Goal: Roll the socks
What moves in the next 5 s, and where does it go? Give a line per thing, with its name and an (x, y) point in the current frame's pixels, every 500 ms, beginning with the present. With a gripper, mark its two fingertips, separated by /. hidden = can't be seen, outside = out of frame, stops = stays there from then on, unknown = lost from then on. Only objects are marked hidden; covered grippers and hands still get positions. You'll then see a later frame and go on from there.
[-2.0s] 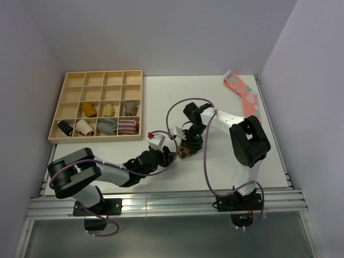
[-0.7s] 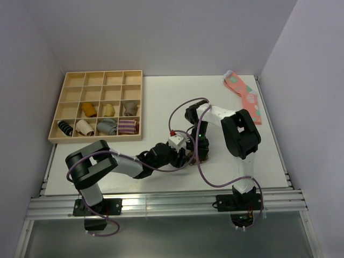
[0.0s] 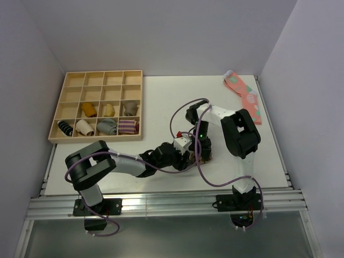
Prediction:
robot's left gripper: (186, 156)/(192, 162) (188, 161)/(193, 167) (192, 161)/(197, 167) (195, 160)/(200, 167) (196, 160)/(201, 166) (196, 161)/(201, 166) (192, 161)/(197, 167) (191, 157)/(197, 162) (186, 158)/(193, 161) (185, 170)/(194, 168) (192, 172)/(199, 165)
robot's right gripper: (206, 160)/(206, 157) (206, 161)/(206, 157) (206, 161)/(205, 157) (206, 161)/(205, 158) (206, 161)/(206, 158) (208, 163)/(208, 160) (207, 163)/(207, 160) (207, 164)/(207, 161) (206, 164)/(207, 161) (204, 165)/(206, 163) (202, 165)/(204, 164)

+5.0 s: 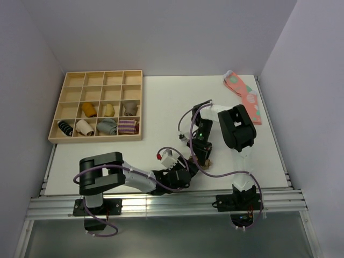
brown argyle sock roll: (200, 162) (198, 162) (196, 161) (195, 161) (195, 161) (196, 160) (197, 160) (197, 160) (197, 160) (194, 155) (183, 134)
robot's left gripper: (192, 172)/(199, 166) (192, 168)/(197, 160) (192, 165)/(196, 158) (188, 163)/(192, 156) (189, 160)/(192, 152) (192, 159)/(195, 152) (193, 158)/(195, 153) (193, 158)/(195, 154) (193, 159)/(195, 155) (190, 155)/(193, 151) (182, 133)/(186, 129)
robot's right gripper: (202, 165)/(204, 164) (200, 164)/(202, 164) (198, 163)/(200, 163) (197, 163)/(198, 163) (197, 163)/(198, 163) (198, 162)/(199, 162) (199, 162)/(200, 162) (197, 160)/(203, 156) (202, 145)/(210, 140) (207, 136)/(217, 131) (212, 132)/(222, 125)

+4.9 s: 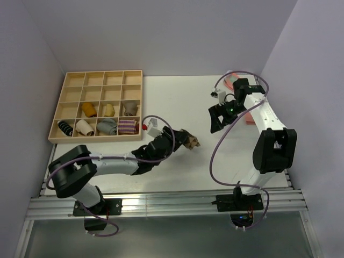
brown argyle sock roll: (189, 140) (136, 92) (97, 92) (79, 95) (72, 101) (69, 107) (68, 110) stops
robot's left gripper: (184, 135)/(187, 132) (129, 89)/(131, 85) (90, 90)/(92, 86) (71, 93)/(73, 89) (66, 101)/(68, 97) (61, 106)/(64, 101) (58, 109)/(60, 103) (62, 109)/(64, 104) (63, 111)/(65, 106) (63, 113)/(65, 108) (64, 115)/(66, 110)
robot's right gripper: (212, 132)/(222, 126) (214, 130)/(224, 124) (213, 128)/(223, 121) (213, 128)/(222, 121) (209, 128)/(217, 120) (206, 129)/(214, 120) (205, 129)/(213, 120) (205, 130)/(213, 120) (206, 130)/(214, 121) stops

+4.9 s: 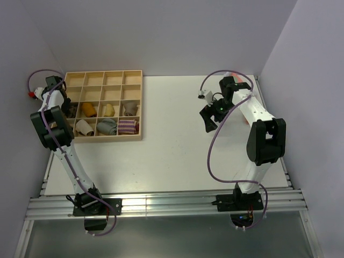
robot's left gripper: (64, 115)/(66, 110) (64, 115)/(66, 111) (64, 116)/(65, 112) (63, 118)/(65, 113) (64, 122)/(68, 113) (64, 122)/(69, 112) (64, 122)/(70, 112) (64, 122)/(70, 111) (64, 121)/(70, 111) (64, 119)/(69, 108) (60, 106)/(66, 93)

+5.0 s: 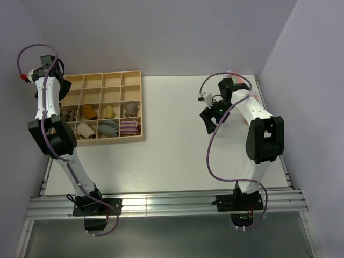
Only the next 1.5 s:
robot's left gripper: (60, 106)/(66, 93) (102, 96)/(116, 86) (140, 113)/(156, 110) (147, 112)/(162, 110)
robot's right gripper: (208, 133)/(216, 123) (208, 123)/(219, 113) (207, 108)/(221, 98) (206, 106)/(221, 97)

